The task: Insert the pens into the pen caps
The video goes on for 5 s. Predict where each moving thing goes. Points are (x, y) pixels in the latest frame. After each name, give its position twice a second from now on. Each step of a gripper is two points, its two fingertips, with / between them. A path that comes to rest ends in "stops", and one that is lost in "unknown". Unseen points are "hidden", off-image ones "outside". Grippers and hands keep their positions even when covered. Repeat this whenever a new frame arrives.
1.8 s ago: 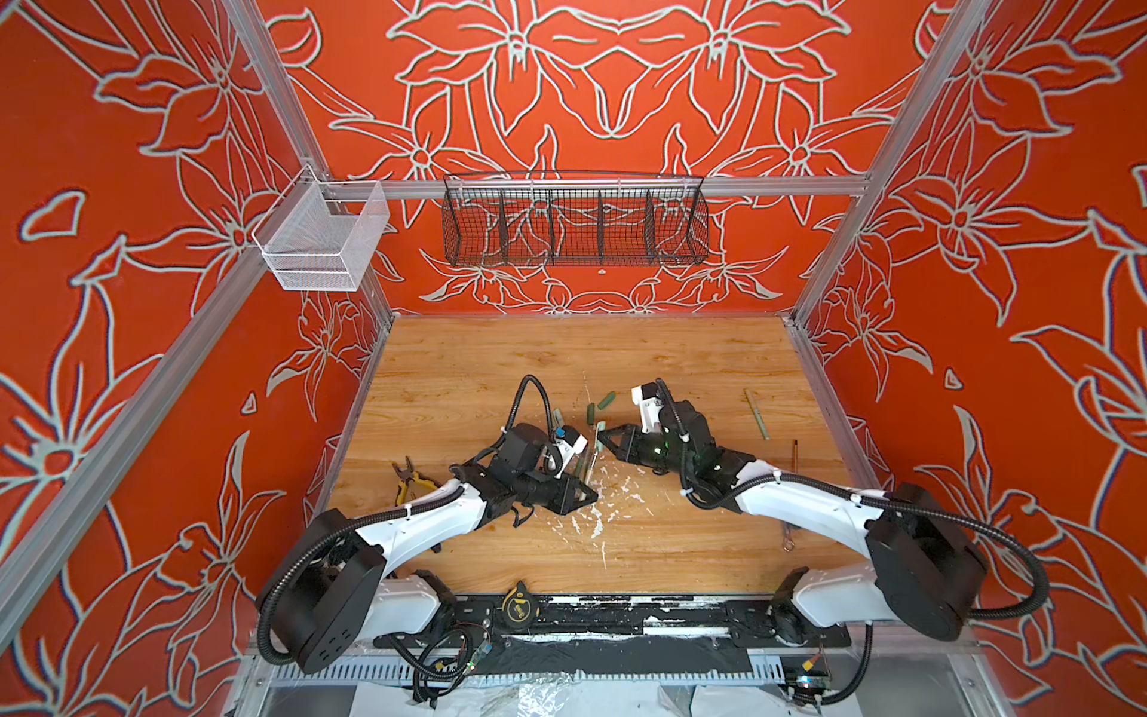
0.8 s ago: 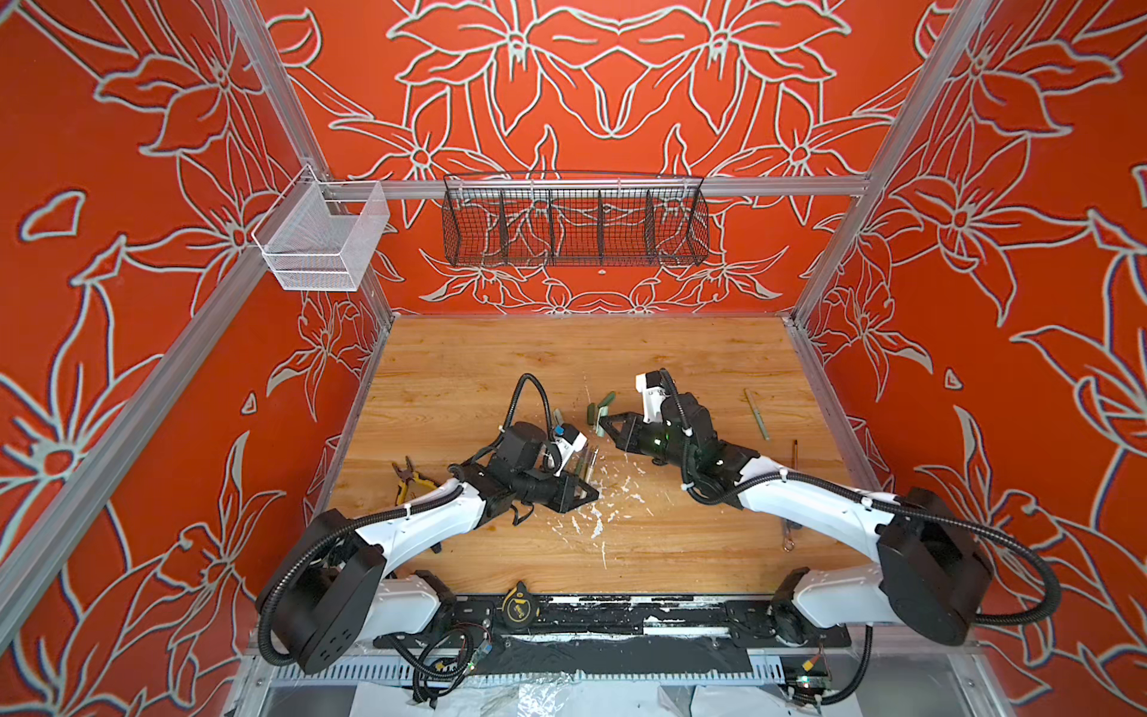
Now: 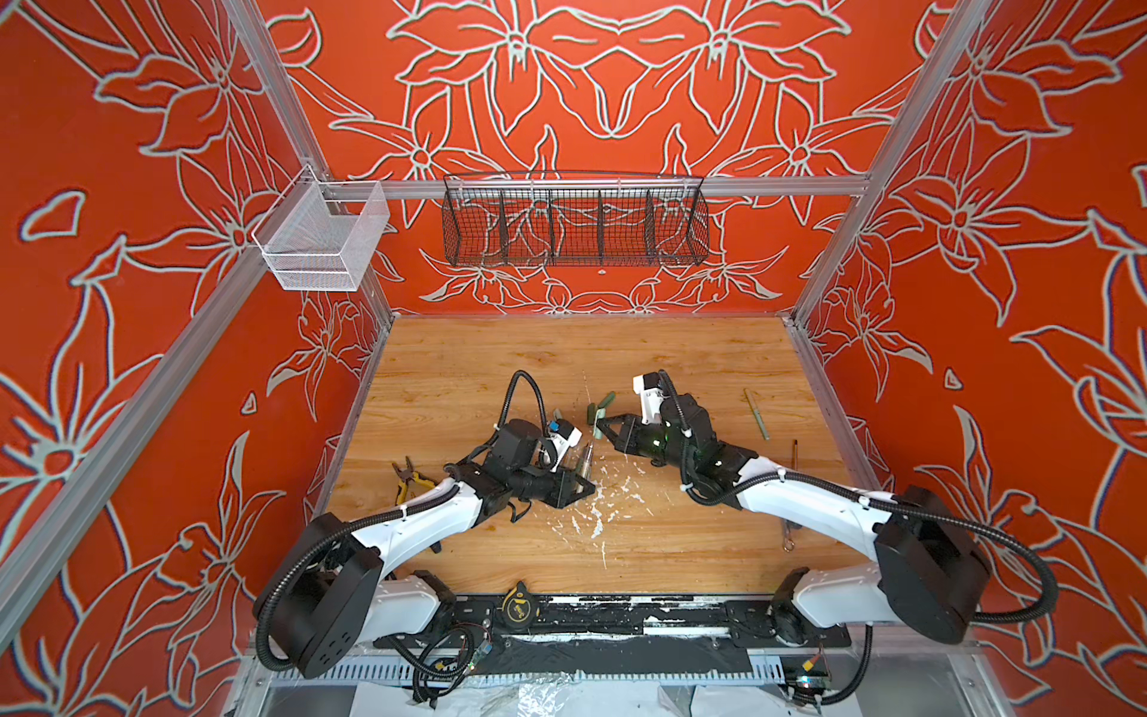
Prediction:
right gripper: (597, 419)/(597, 427) (594, 419)/(595, 425) (591, 418)/(593, 423) (591, 418)/(591, 423) (587, 418)/(587, 423) (583, 418)/(583, 425) (582, 419)/(582, 426) (585, 419)/(585, 425) (597, 426)/(597, 431) (613, 437)/(613, 444) (605, 441)/(604, 448)

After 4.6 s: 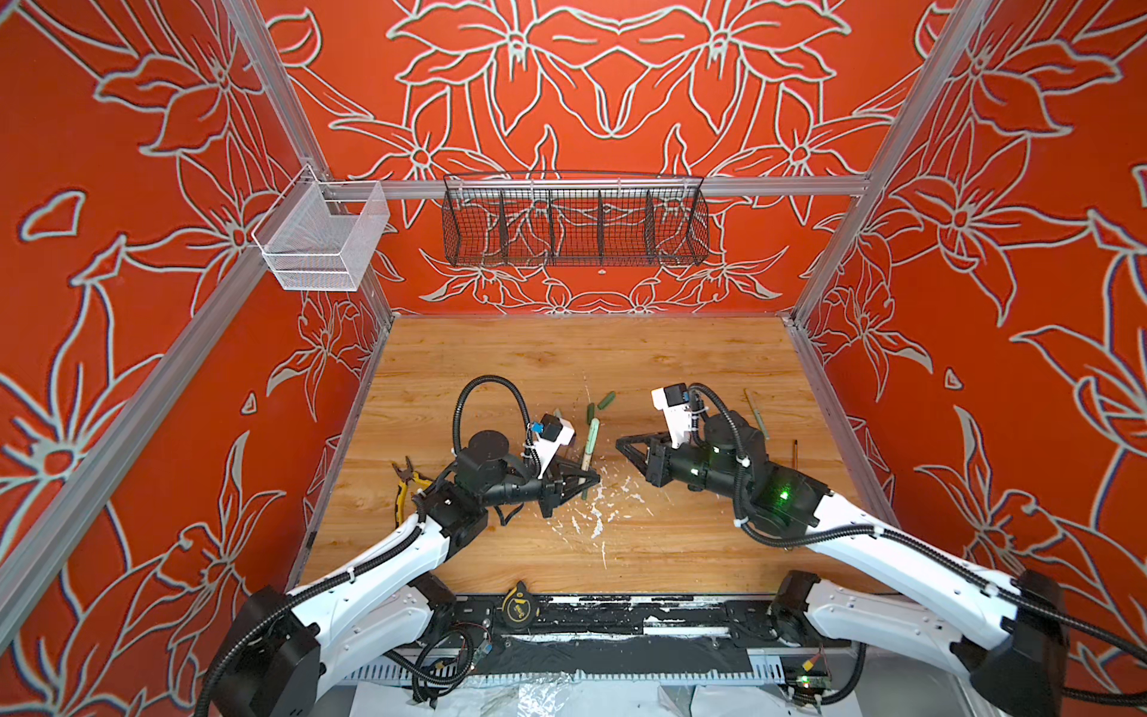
right gripper: (617, 439)/(617, 446) (602, 441)/(600, 448) (586, 431)/(583, 440) (583, 429)/(580, 438) (582, 428)/(580, 437) (581, 427)/(579, 436) (576, 427)/(574, 436) (570, 428)/(568, 437) stops

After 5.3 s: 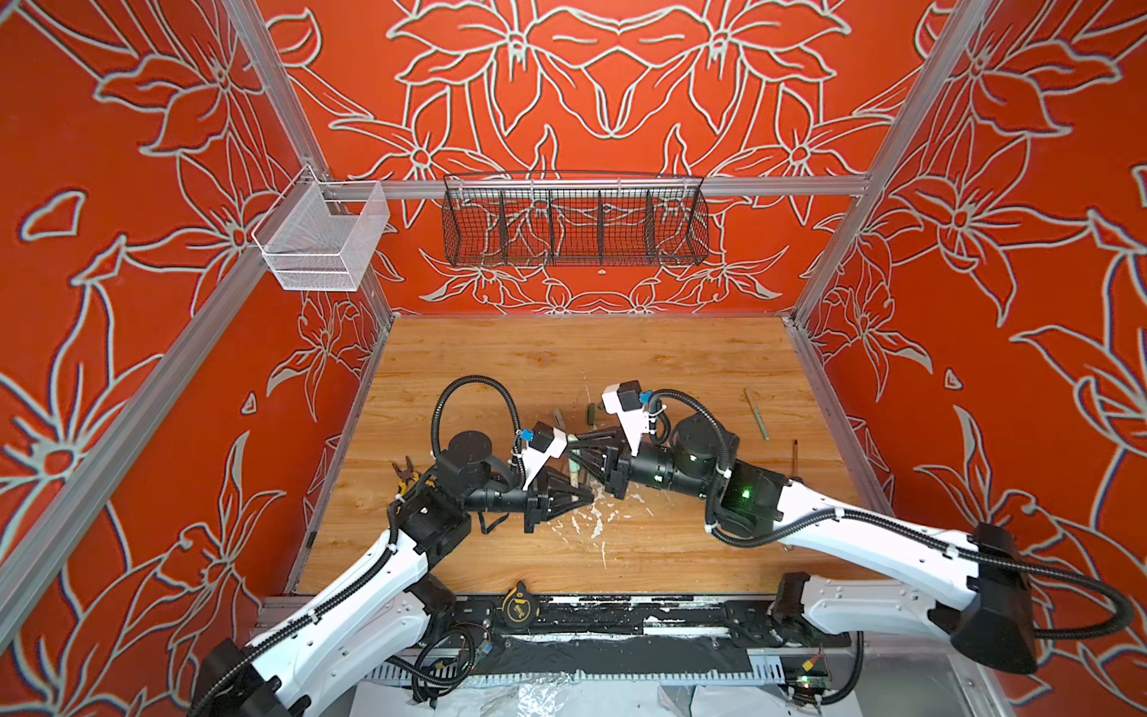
beige pen: (573, 473) (573, 470) (574, 467) (582, 474) (622, 476) (694, 455) (734, 427) (751, 422) stops
light green pen cap: (573, 454) (574, 450) (575, 447) (584, 450) (622, 448) (689, 431) (729, 408) (746, 404) stops
left gripper: (593, 493)/(593, 500) (591, 487)/(591, 495) (590, 483)/(590, 490) (589, 476)/(594, 494) (569, 439)/(587, 492) (544, 445)/(563, 509) (531, 462)/(551, 525) (527, 464)/(547, 529) (528, 464)/(549, 528) (529, 462)/(550, 524) (514, 461)/(546, 507)
right gripper: (568, 441)/(566, 450) (569, 436)/(567, 444) (570, 432)/(568, 440) (578, 437)/(577, 445) (617, 433)/(617, 442) (683, 418)/(690, 425) (719, 400)/(730, 401) (733, 400)/(746, 398) (730, 394)/(746, 393) (714, 393)/(736, 390) (637, 430)/(648, 435)

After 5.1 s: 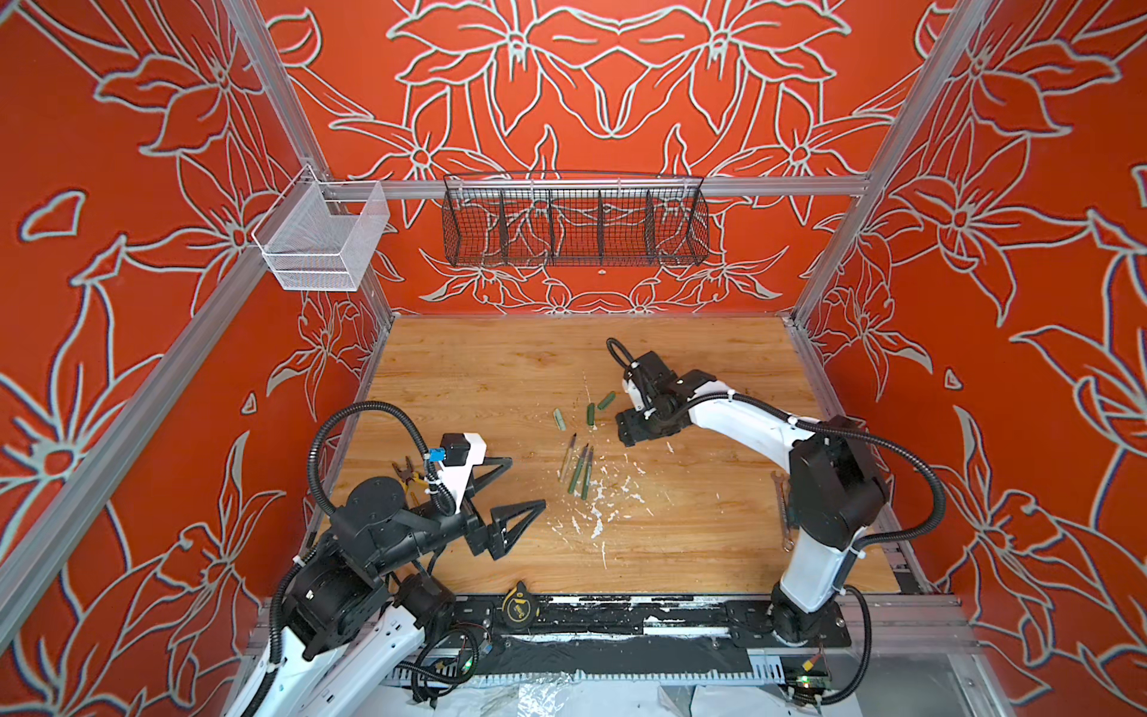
dark green pen cap: (606, 400) hidden hidden hidden (605, 400) (604, 399) (607, 401) (611, 406) (615, 411) (626, 427) (628, 438)
left gripper: (511, 461)/(545, 504) (491, 459)/(537, 482) (489, 459)/(535, 482) (488, 459)/(534, 483) (488, 459)/(533, 485) (487, 459)/(532, 486) (498, 459)/(541, 484) (514, 459)/(555, 481) (531, 459)/(570, 479) (572, 467)/(599, 480) (599, 461)/(624, 472)
right gripper: (622, 437)/(631, 445) (590, 452)/(600, 459) (598, 419)/(610, 424) (598, 400)/(611, 405) (594, 396)/(608, 402) (593, 392)/(606, 396) (594, 393)/(608, 396) (598, 398)/(613, 401) (603, 404)/(617, 406) (616, 420)/(629, 423) (620, 428)/(630, 433)

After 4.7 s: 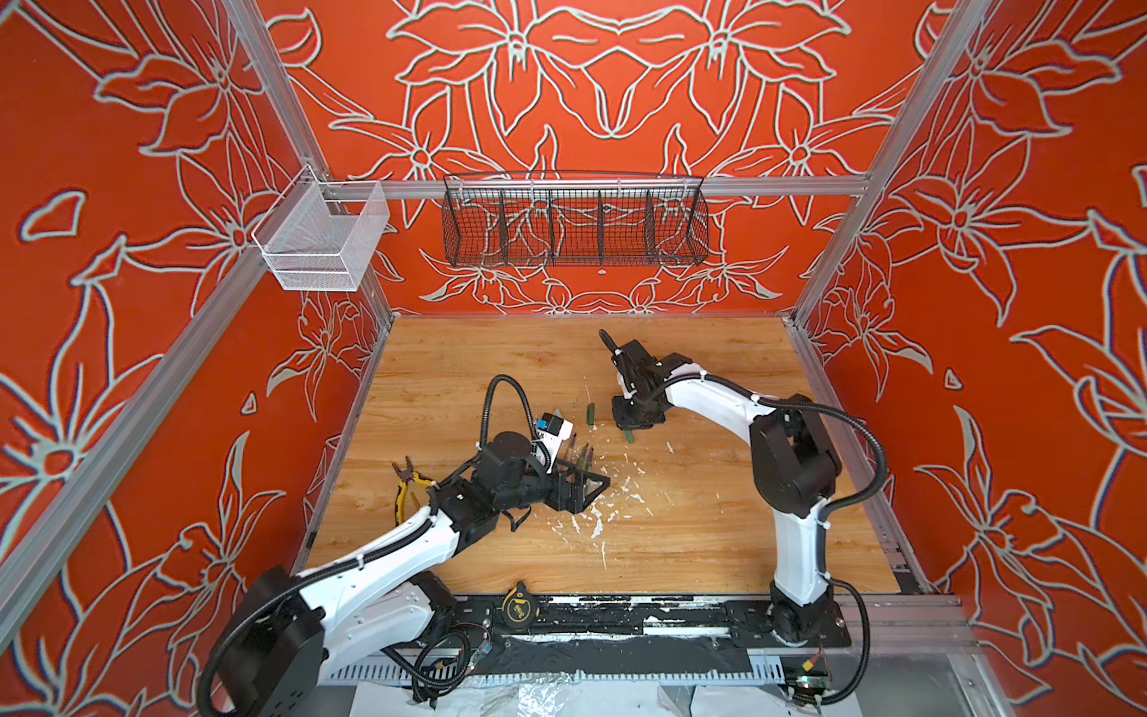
dark green pen cap: (629, 432) (627, 441) (621, 440) (613, 439) (608, 437) (604, 437) stops
left gripper: (586, 470)/(609, 480) (606, 457)/(631, 468) (612, 447)/(632, 456) (613, 441)/(629, 448) (609, 437)/(624, 445) (608, 439)/(622, 446) (611, 454)/(620, 462) stops
right gripper: (620, 425)/(633, 428) (620, 430)/(629, 436) (614, 429)/(619, 436) (607, 427)/(609, 435) (602, 425)/(606, 432) (597, 425)/(600, 436) (597, 419)/(600, 432) (594, 422)/(597, 433) stops

